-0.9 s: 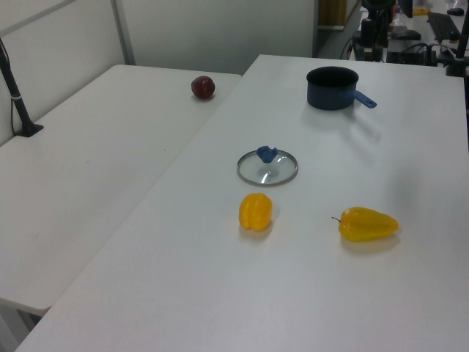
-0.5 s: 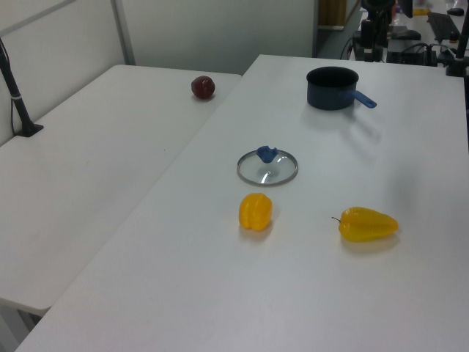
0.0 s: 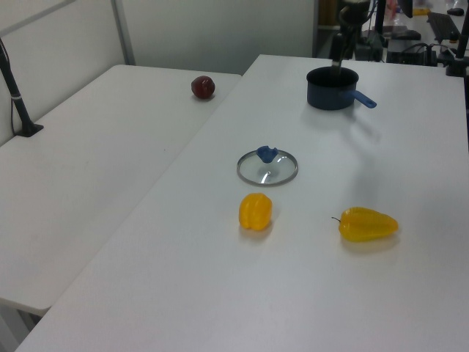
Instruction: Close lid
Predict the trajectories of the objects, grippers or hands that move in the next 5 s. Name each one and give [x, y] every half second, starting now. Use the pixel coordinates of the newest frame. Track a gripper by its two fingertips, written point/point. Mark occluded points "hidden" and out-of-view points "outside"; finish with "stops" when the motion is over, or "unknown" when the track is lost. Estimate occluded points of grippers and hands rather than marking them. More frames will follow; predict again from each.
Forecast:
glass lid with blue knob: [267, 166] [267, 166] [267, 166] [267, 166] [269, 165] [268, 163] [276, 133] [296, 86] [324, 55] [337, 58] [338, 66]
gripper: [348, 58]/[336, 72] [310, 94]/[299, 109] [284, 125]/[272, 140] [275, 143]/[262, 158] [272, 147]/[263, 159] [272, 149]/[264, 159] [277, 120]/[267, 128] [298, 66]/[287, 74] [329, 38]/[318, 46] [346, 42]/[337, 48] [342, 53]/[332, 60]

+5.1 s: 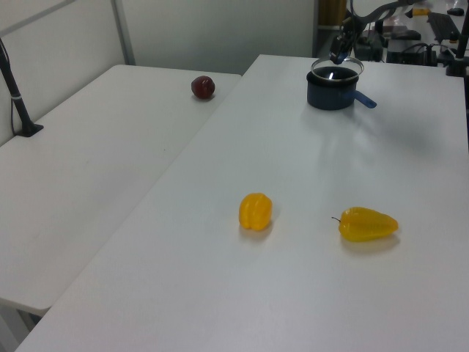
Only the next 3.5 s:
gripper: [342, 55]/[333, 61] [343, 58]/[333, 64] [340, 61]/[330, 67] [338, 62]/[328, 67] [338, 62]/[328, 68] [338, 62]/[327, 68] [341, 59]/[326, 68] [346, 42]/[331, 51]

